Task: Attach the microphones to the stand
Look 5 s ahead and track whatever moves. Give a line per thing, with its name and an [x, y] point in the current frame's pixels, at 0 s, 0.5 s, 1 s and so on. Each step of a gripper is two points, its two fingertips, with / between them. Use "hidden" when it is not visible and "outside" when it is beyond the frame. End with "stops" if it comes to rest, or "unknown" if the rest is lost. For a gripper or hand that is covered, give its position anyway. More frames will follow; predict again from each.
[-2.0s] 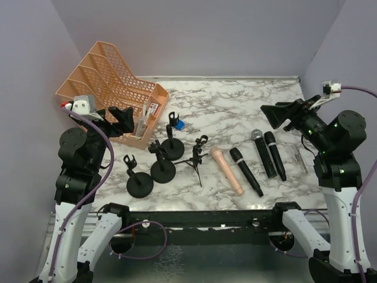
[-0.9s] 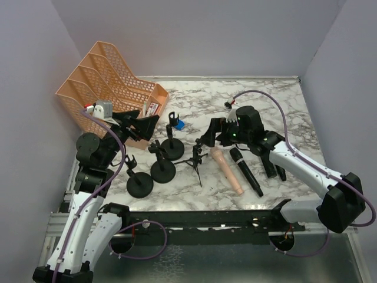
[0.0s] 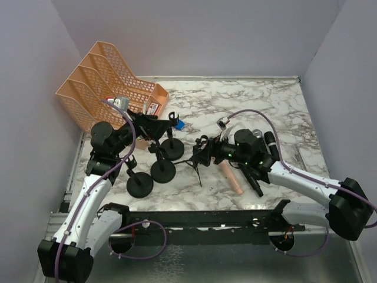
black tripod microphone stand: [196, 158] [196, 157] [196, 154] [196, 154] [197, 153] [197, 151] [197, 150] stops
robot's left gripper: [158, 116]/[171, 121] [168, 122]/[178, 127] [188, 134]/[198, 140] [192, 140]/[202, 139] [199, 143]/[204, 143] [200, 142]/[204, 141] [200, 136]/[204, 135] stops
robot's right gripper: [192, 157]/[201, 152] [195, 156]/[198, 155] [196, 153]/[198, 151] [196, 153]/[198, 151] [196, 155]/[198, 153] [196, 154]/[204, 149] [199, 150]/[205, 149] [198, 149]/[199, 149] [199, 148]/[199, 147] [198, 155]/[204, 153] [199, 148]/[203, 150]

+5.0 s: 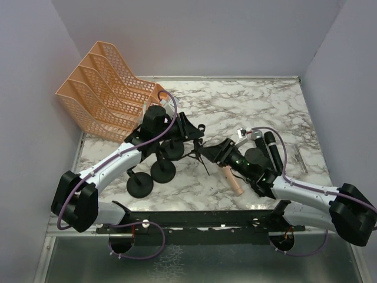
robot's left gripper: [200, 135]/[204, 134] [200, 136]/[204, 135] [200, 136]/[204, 135] [201, 137]/[204, 135] [201, 137]/[205, 135] [201, 136]/[204, 135] [202, 136]/[205, 134] [197, 136]/[208, 132] [181, 125]/[196, 128] [176, 131]/[190, 138] [188, 129]/[197, 139]
robot's right gripper: [199, 149]/[204, 151] [199, 148]/[201, 149] [198, 151]/[200, 150] [199, 148]/[208, 143] [198, 148]/[202, 147] [195, 149]/[202, 144] [193, 144]/[199, 139] [197, 137]/[199, 136] [196, 129]/[198, 128] [194, 121]/[196, 120] [194, 128]/[196, 126]

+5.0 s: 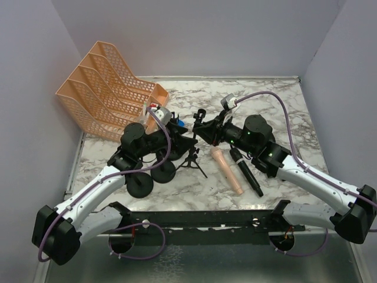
black tripod microphone stand: [194, 145] [194, 151] [194, 149] [194, 152] [194, 155] [194, 155] [194, 148] [195, 146] [196, 148] [197, 148] [195, 140]
robot's left gripper: [189, 130]/[198, 140] [202, 139]/[203, 139] [201, 134]/[201, 135] [202, 140]/[202, 141] [203, 146]/[203, 147] [203, 147]/[204, 148] [199, 142]/[199, 143] [195, 131]/[195, 132] [201, 134]/[201, 135] [202, 136]/[202, 137] [198, 129]/[199, 130]
robot's right gripper: [194, 128]/[196, 126] [195, 131]/[197, 129] [203, 149]/[211, 138] [198, 162]/[204, 151] [197, 164]/[199, 155] [196, 162]/[197, 159] [197, 155]/[198, 154] [204, 139]/[209, 138] [201, 154]/[204, 142] [200, 153]/[201, 151] [201, 143]/[201, 142]

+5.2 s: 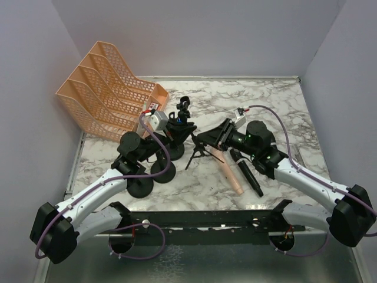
black tripod microphone stand: [193, 136] [194, 140] [196, 145] [196, 143] [196, 138] [196, 140] [197, 143] [197, 145] [196, 141] [198, 132] [204, 115]
robot's left gripper: [196, 124]/[196, 125] [197, 127]/[197, 128] [200, 134]/[200, 134] [201, 133]/[202, 133] [199, 124]/[200, 124] [199, 126]/[200, 127] [202, 130]/[202, 131] [203, 134]/[203, 134] [202, 129]/[202, 129] [203, 124]/[203, 124] [209, 108]/[210, 109]
robot's right gripper: [199, 134]/[201, 137] [203, 146]/[207, 137] [201, 154]/[202, 147] [200, 152]/[200, 150] [203, 137]/[204, 138] [200, 139]/[206, 134] [200, 153]/[203, 143] [201, 152]/[202, 150] [201, 144]/[202, 144] [204, 139]/[204, 140] [223, 122]/[226, 129]

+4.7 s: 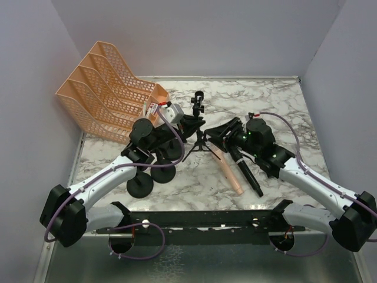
black tripod microphone stand: [200, 128] [206, 108] [212, 97] [209, 98] stops
black microphone with white band: [246, 172] [246, 172] [246, 172] [246, 172] [246, 172] [247, 172] [247, 172] [245, 172] [241, 173] [239, 141] [233, 58]
robot's left gripper: [205, 119]/[205, 120] [212, 98]/[213, 98] [216, 82]/[216, 82] [209, 84]/[210, 85] [200, 81]/[211, 90] [189, 74]/[203, 82] [175, 91]/[190, 97] [159, 116]/[177, 124] [154, 121]/[174, 128] [158, 118]/[177, 125] [160, 115]/[178, 122]
robot's right gripper: [207, 130]/[210, 137] [225, 127]/[229, 132] [229, 134]/[236, 138] [227, 137]/[237, 140] [228, 141]/[240, 142] [229, 151]/[242, 152] [235, 161]/[247, 161] [234, 163]/[246, 162] [239, 168]/[244, 168] [237, 137]/[243, 137] [229, 55]/[236, 54]

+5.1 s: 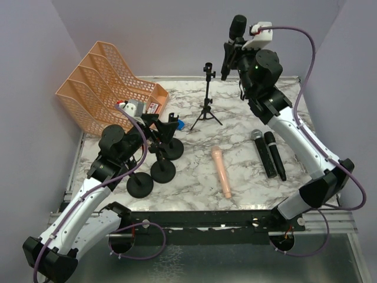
black microphone with white band: [232, 47] [216, 25] [212, 30] [211, 32] [211, 33] [210, 38] [211, 38] [211, 38] [210, 38] [209, 39] [206, 42]
robot's right gripper: [227, 44]/[235, 44] [211, 22]/[218, 21] [206, 27]/[213, 26] [206, 29]/[213, 28] [206, 30]/[213, 29] [205, 36]/[212, 35] [205, 38]/[212, 37] [205, 38]/[211, 38] [204, 40]/[210, 40] [202, 40]/[209, 40] [194, 50]/[210, 48]

